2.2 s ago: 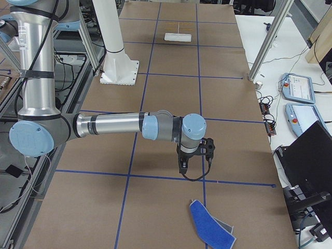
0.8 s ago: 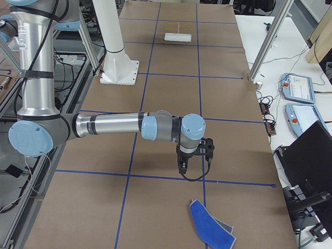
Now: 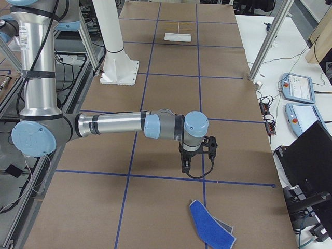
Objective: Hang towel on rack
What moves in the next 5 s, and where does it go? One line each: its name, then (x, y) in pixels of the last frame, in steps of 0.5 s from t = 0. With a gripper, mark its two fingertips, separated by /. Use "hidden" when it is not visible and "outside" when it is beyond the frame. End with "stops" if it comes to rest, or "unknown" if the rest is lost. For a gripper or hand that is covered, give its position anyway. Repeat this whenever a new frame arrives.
blue towel: (212, 226) (212, 226) (212, 226) (212, 226) (212, 226) (212, 226) (212, 226) (213, 227) (214, 228) (216, 230) (219, 205)
robot's right gripper: (185, 150)/(185, 168) (185, 161)/(183, 179) (196, 186)/(194, 205) (197, 195)/(193, 214) (199, 193)/(196, 212) (197, 196)/(193, 214) (194, 199)/(190, 216) (192, 203)/(189, 219) (192, 209)/(191, 216) (197, 209)/(197, 209) (213, 193)/(213, 194)

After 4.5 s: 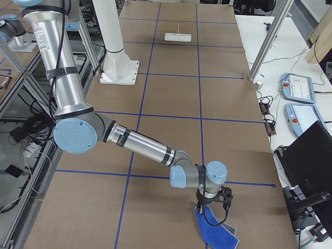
blue towel: (216, 230) (219, 204) (219, 174) (214, 136) (209, 98) (202, 80) (195, 65) (192, 59) (190, 55) stops
robot's left gripper: outside/(189, 0) outside/(189, 0) outside/(190, 0) outside/(197, 1) (203, 10)/(207, 11) (203, 21)/(208, 22) (200, 28)/(207, 28) (196, 37)/(204, 38) (193, 43)/(202, 44) (189, 48)/(197, 49) (187, 51)/(194, 52)
robot's right gripper: (198, 208)/(198, 208) (214, 192)/(213, 192) (222, 147)/(222, 148) (217, 98)/(217, 99) (210, 69)/(210, 69) (205, 54)/(205, 54) (194, 43)/(194, 43) (189, 36)/(189, 36) stops

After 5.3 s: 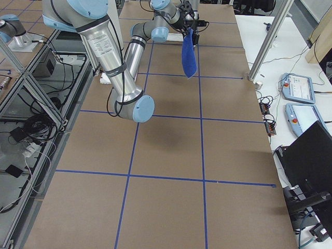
blue towel: (189, 54) (188, 54) (189, 52) (189, 49) (192, 35) (190, 29) (185, 28) (179, 27) stops
robot's left gripper: (190, 53)/(191, 53) (192, 52)/(192, 52) (199, 45)/(199, 45) (200, 36)/(201, 35) (200, 22)/(200, 22) (192, 19)/(192, 19) (186, 19)/(186, 19) (183, 16)/(183, 16) (183, 15)/(183, 15) (184, 15)/(184, 16) (186, 15)/(187, 17)
robot's right gripper: (188, 34)/(188, 34) (187, 34)/(187, 34) (183, 39)/(185, 43) (187, 50)/(191, 61) (203, 74)/(207, 85) (208, 107)/(211, 121) (207, 136)/(210, 152) (206, 149)/(210, 165) (208, 146)/(212, 162) (209, 141)/(214, 158) (209, 141)/(213, 158)

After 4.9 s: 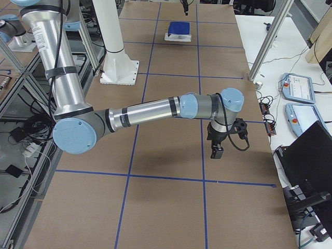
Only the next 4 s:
robot's left gripper: (185, 15)/(186, 17) (187, 12)/(188, 16) (193, 1)/(193, 6) outside/(192, 1) outside stops
robot's right gripper: (209, 141)/(213, 157) (205, 146)/(208, 163) (200, 153)/(202, 170) (195, 158)/(196, 176) (192, 161)/(193, 179) (192, 161)/(193, 179) (193, 160)/(194, 178) (194, 159)/(196, 177) (196, 158)/(197, 176)

